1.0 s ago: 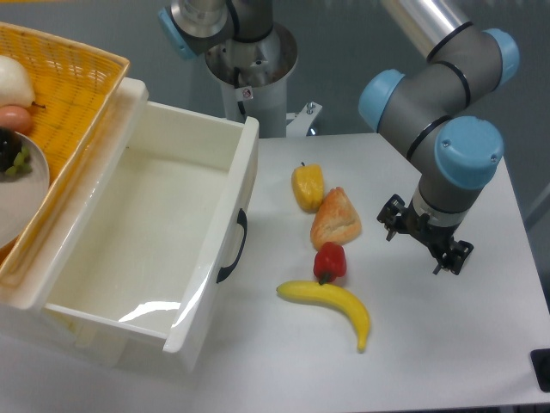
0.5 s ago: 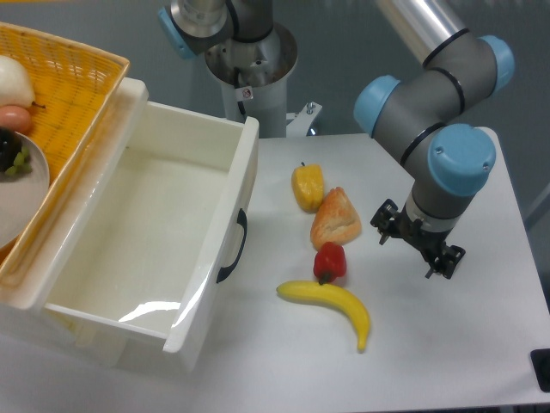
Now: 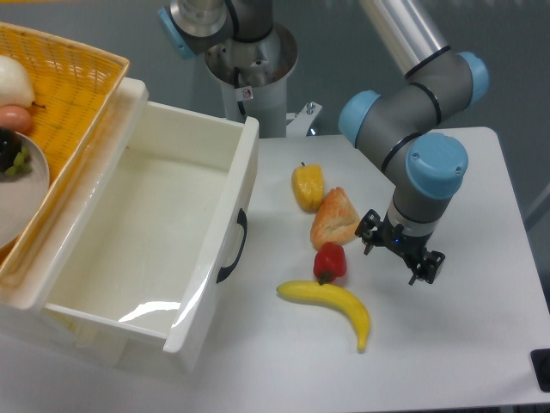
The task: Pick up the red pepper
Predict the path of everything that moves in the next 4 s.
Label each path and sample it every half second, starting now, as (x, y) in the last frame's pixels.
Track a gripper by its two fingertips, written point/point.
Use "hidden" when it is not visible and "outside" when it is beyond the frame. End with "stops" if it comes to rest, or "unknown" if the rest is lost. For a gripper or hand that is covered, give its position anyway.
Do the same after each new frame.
red pepper: (330, 262) (330, 262) (330, 262) (330, 262) (330, 262) (333, 263) (344, 266) (367, 262) (387, 255)
gripper: (410, 279)/(369, 252) (396, 277)/(355, 252) (378, 266)/(339, 245) (364, 259)/(327, 237) (357, 264)/(320, 242) (352, 272)/(316, 252) (340, 269)/(326, 261) (373, 270)/(365, 266) (409, 251)/(402, 247)

